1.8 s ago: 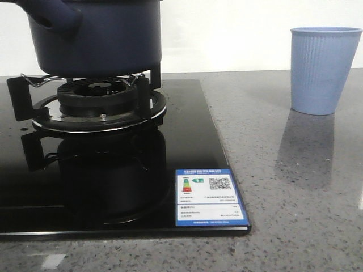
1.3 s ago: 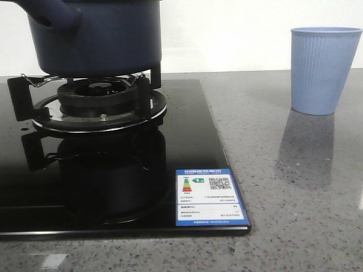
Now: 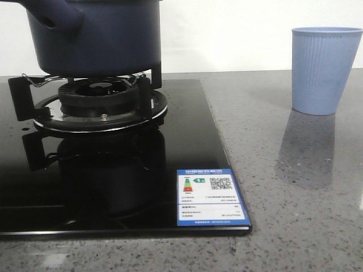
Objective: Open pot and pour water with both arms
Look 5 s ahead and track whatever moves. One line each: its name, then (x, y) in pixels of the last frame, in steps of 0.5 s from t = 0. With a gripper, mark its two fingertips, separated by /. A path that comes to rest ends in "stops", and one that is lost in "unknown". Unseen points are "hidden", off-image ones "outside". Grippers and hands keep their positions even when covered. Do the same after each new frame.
light blue ribbed cup: (320, 69) (320, 69) (320, 69) (320, 69) (320, 69) (319, 69) (317, 69) (302, 33) (248, 6) (201, 3) (195, 1)
right gripper: outside outside (314, 54)/(361, 50) (302, 66)/(352, 59) (290, 79)/(340, 70) (291, 80)/(331, 73) (292, 80)/(328, 73) (281, 45)/(316, 40) outside outside outside

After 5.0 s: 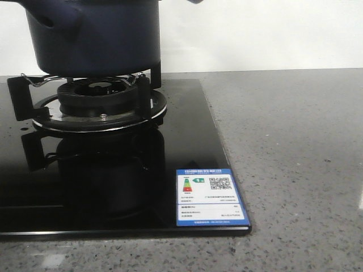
light blue ribbed cup: (195, 1) hidden hidden hidden hidden hidden hidden hidden hidden hidden (327, 46)

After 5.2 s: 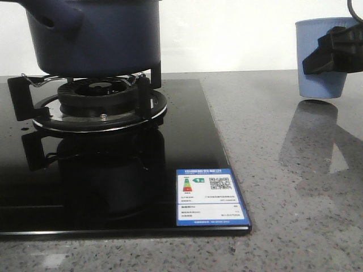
light blue ribbed cup: (324, 56) (327, 60) (332, 63) stops
right gripper: (305, 67)/(336, 62) (308, 71)/(341, 65) (313, 74)/(352, 67) outside outside outside outside outside outside outside outside

